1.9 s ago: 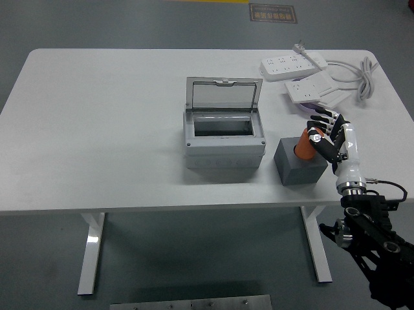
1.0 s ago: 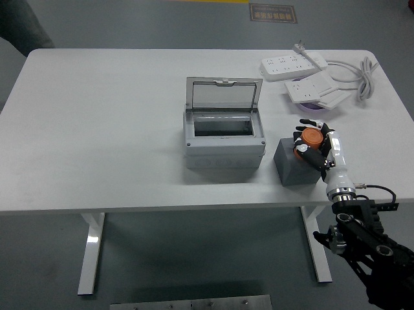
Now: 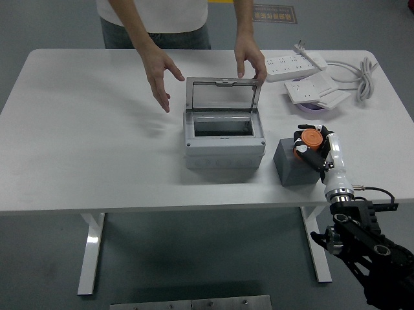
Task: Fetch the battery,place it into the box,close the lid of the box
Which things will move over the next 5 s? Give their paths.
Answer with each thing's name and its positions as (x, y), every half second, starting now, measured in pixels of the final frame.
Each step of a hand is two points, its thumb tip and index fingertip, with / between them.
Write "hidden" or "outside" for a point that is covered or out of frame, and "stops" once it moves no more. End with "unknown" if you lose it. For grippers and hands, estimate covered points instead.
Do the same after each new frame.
orange cylindrical battery: (308, 146) (305, 148) (305, 145) (307, 138) (300, 121) (268, 114) (241, 115) (226, 115) (227, 117) (226, 120) (226, 121)
white and black robot hand: (296, 142)/(295, 136) (293, 138)/(293, 133) (293, 133)/(292, 127) (292, 127)/(290, 121) (280, 116)/(278, 110) (246, 114)/(244, 107) (221, 118)/(217, 110) (207, 121)/(202, 113) (207, 122)/(204, 115) (205, 125)/(202, 119) (206, 126)/(202, 120)
human hand on the left: (183, 79)/(168, 111) (190, 94)/(177, 122) (193, 102)/(183, 128) (189, 101)/(182, 128) (186, 105)/(180, 130) stops
human hand on the right: (240, 77)/(256, 87) (243, 92)/(260, 108) (246, 101)/(261, 121) (248, 101)/(261, 122) (246, 103)/(260, 123) stops

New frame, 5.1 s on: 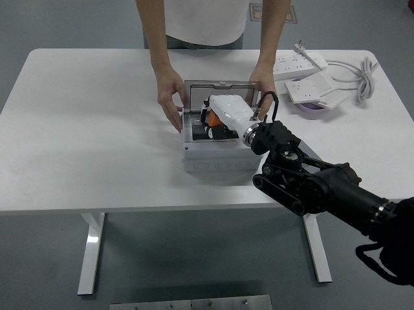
orange cylindrical battery: (226, 121) (226, 127) (228, 132) (228, 138) (226, 145) hidden hidden hidden hidden hidden hidden
white and black robot hand: (206, 127)/(202, 120) (197, 134)/(201, 121) (190, 135)/(201, 120) (190, 128)/(202, 114) (199, 123)/(211, 109) (209, 110)/(222, 94) (209, 87)/(222, 71) (214, 76)/(228, 63) (204, 80)/(224, 67) (204, 97)/(223, 82) (202, 103)/(221, 87)

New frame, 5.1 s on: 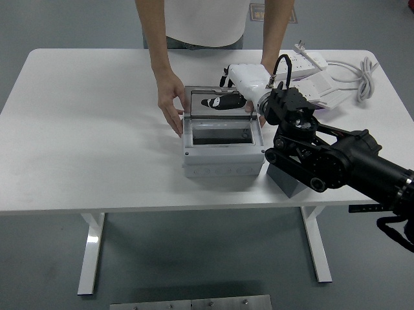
transparent hinged box lid: (222, 103) (222, 110) (222, 118) (222, 122) (223, 131) stops
white and black robot hand: (201, 102)/(221, 87) (200, 106)/(220, 92) (200, 116)/(219, 105) (199, 122)/(220, 114) (200, 125)/(220, 118) (214, 108)/(231, 103) (262, 78)/(255, 73) (301, 84)/(289, 81) (336, 89)/(316, 93) (337, 99)/(318, 97) (334, 96)/(320, 91)
human hand on the left: (186, 110)/(181, 136) (188, 109)/(181, 136) (189, 111)/(181, 136) (189, 111)/(181, 136) (186, 102)/(178, 128) (153, 56)/(143, 82) (47, 12)/(38, 14) outside outside outside outside
human hand on the right: (247, 110)/(261, 127) (248, 110)/(261, 127) (248, 109)/(262, 126) (250, 107)/(264, 122) (252, 99)/(269, 113) (252, 90)/(270, 103) outside outside outside outside outside

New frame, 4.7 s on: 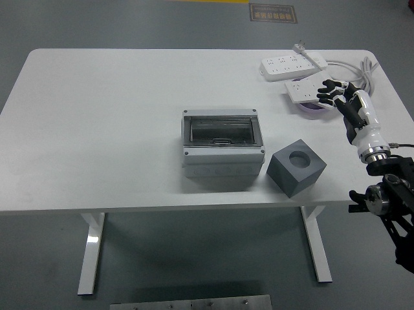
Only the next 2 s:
white and black robot hand: (336, 100)/(318, 96) (332, 94)/(322, 87) (331, 90)/(324, 81) stops

